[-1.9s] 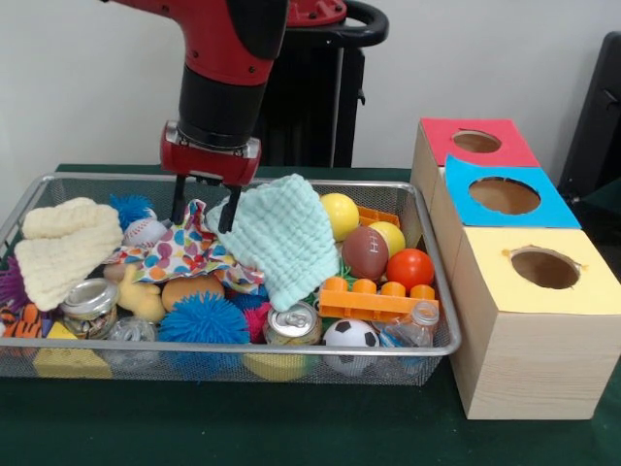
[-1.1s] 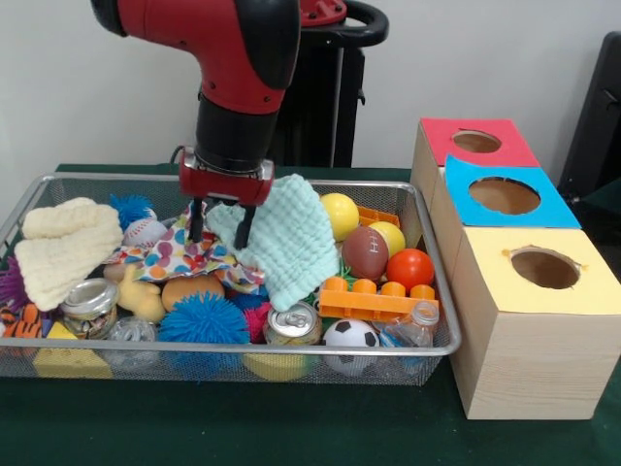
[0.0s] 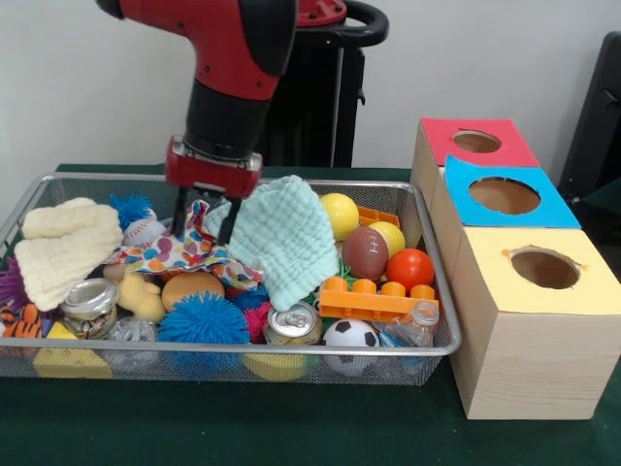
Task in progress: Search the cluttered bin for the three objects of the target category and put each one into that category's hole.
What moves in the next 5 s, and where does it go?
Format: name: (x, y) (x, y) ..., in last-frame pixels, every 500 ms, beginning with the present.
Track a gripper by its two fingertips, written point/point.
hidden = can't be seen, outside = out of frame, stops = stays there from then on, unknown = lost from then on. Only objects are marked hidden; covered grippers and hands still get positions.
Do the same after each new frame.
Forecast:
polka-dot wrapping paper: (186, 250) (185, 249) (185, 249) (185, 249) (185, 250) (185, 250) (189, 249) (189, 247) (182, 253) (174, 253) (171, 252)
gripper: (213, 241)/(179, 236) (162, 201)/(126, 193) (176, 208)/(139, 201) (190, 225)/(154, 219) (200, 248)/(165, 244) (206, 254)/(172, 250) (219, 253)/(186, 249) (222, 251)/(189, 247) (210, 259)/(178, 254) (191, 266)/(158, 260) (187, 266)/(154, 260)

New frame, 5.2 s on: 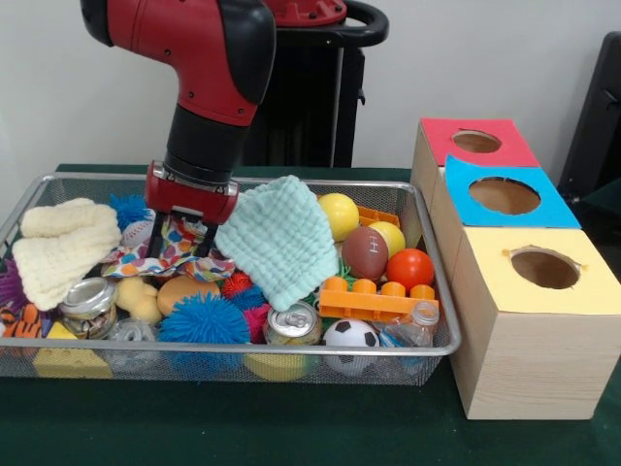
polka-dot wrapping paper: (171, 252) (166, 257) (170, 252) (171, 227) (196, 182) (280, 148) (342, 135) (367, 143) (407, 182) (475, 225) (532, 262)
mint green cloth: (278, 237) (278, 237) (278, 236) (280, 234) (285, 229) (291, 223) (296, 242) stops
gripper: (187, 266)/(154, 260) (171, 263)/(170, 263) (177, 259)/(177, 259) (174, 227)/(174, 227) (199, 182)/(199, 182) (285, 149)/(285, 149) (336, 136)/(336, 136) (359, 140)/(359, 140) (395, 189)/(395, 189) (476, 232)/(476, 232) (532, 259)/(532, 259)

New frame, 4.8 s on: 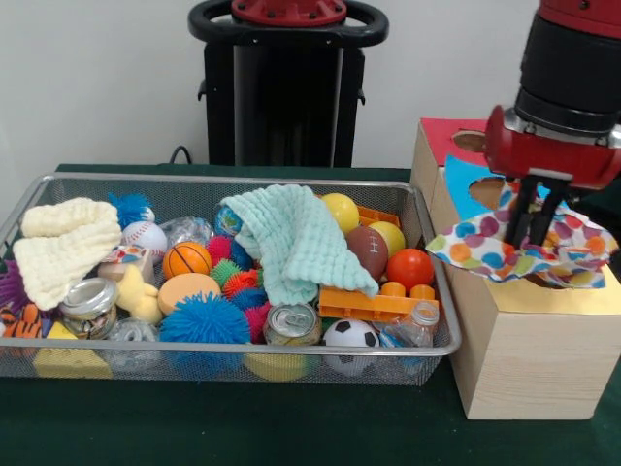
polka-dot wrapping paper: (523, 248) (545, 284) (547, 295) (541, 270) (538, 254) (546, 257) (552, 260) (555, 266) (546, 273) (546, 277) (546, 278)
gripper: (511, 244)/(511, 244) (539, 280)/(539, 280) (540, 291)/(540, 291) (531, 267)/(531, 267) (523, 250)/(523, 250) (519, 257)/(519, 257) (522, 268)/(522, 268) (520, 288)/(520, 288) (513, 298)/(513, 298) (507, 305)/(507, 305) (509, 307)/(509, 307)

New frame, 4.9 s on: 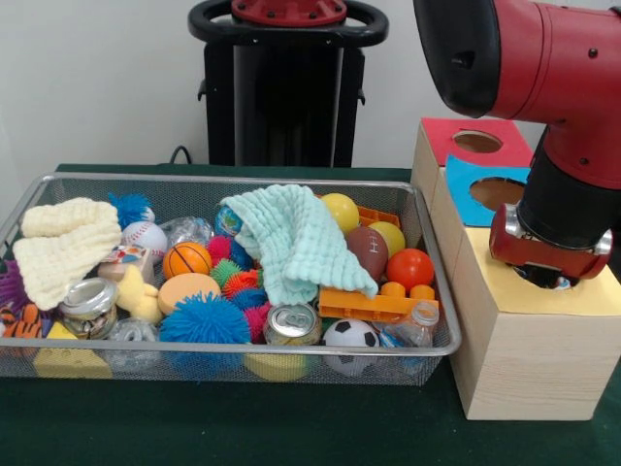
gripper: (509, 307)/(509, 307) (511, 310)/(511, 310) (513, 311)/(513, 311) (516, 313)/(516, 313) (517, 313)/(517, 313) (520, 313)/(513, 311) (532, 314)/(501, 309) (530, 313)/(502, 308) (518, 307)/(518, 307) (519, 303)/(519, 303) (527, 283)/(527, 283)

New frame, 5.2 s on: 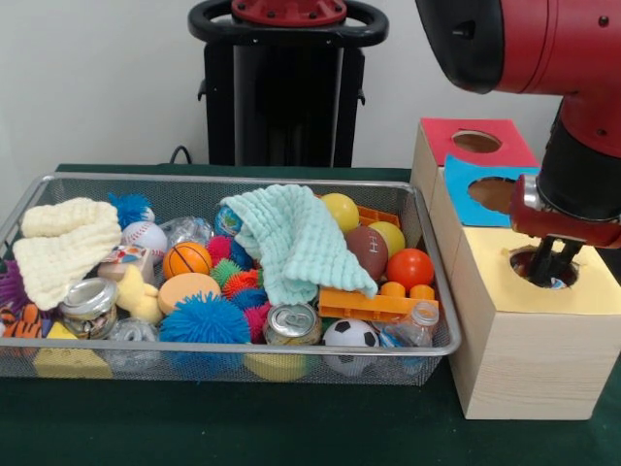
gripper: (534, 278)/(534, 278) (552, 277)/(552, 277) (551, 277)/(551, 277) (550, 272)/(550, 272) (559, 276)/(559, 276) (560, 293)/(560, 293) (560, 293)/(560, 293) (558, 290)/(558, 290) (540, 278)/(540, 278) (527, 282)/(527, 282) (535, 287)/(535, 287)

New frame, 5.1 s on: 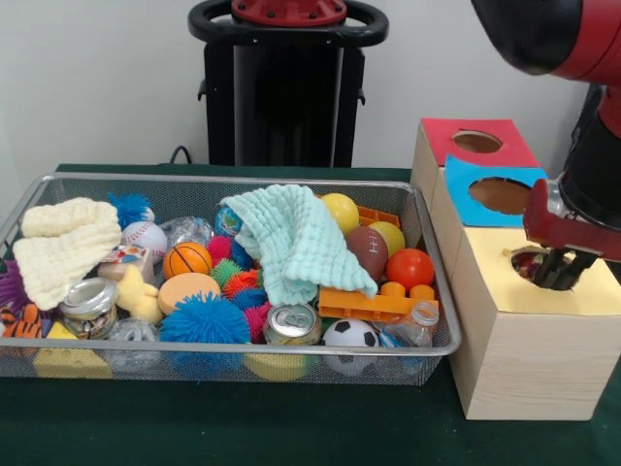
gripper: (537, 294)/(537, 294) (527, 309)/(527, 309) (528, 308)/(528, 308) (538, 293)/(538, 293) (565, 264)/(565, 264) (579, 205)/(579, 205) (514, 154)/(514, 154) (362, 147)/(362, 147) (234, 167)/(234, 167) (215, 190)/(215, 190) (204, 211)/(204, 211)

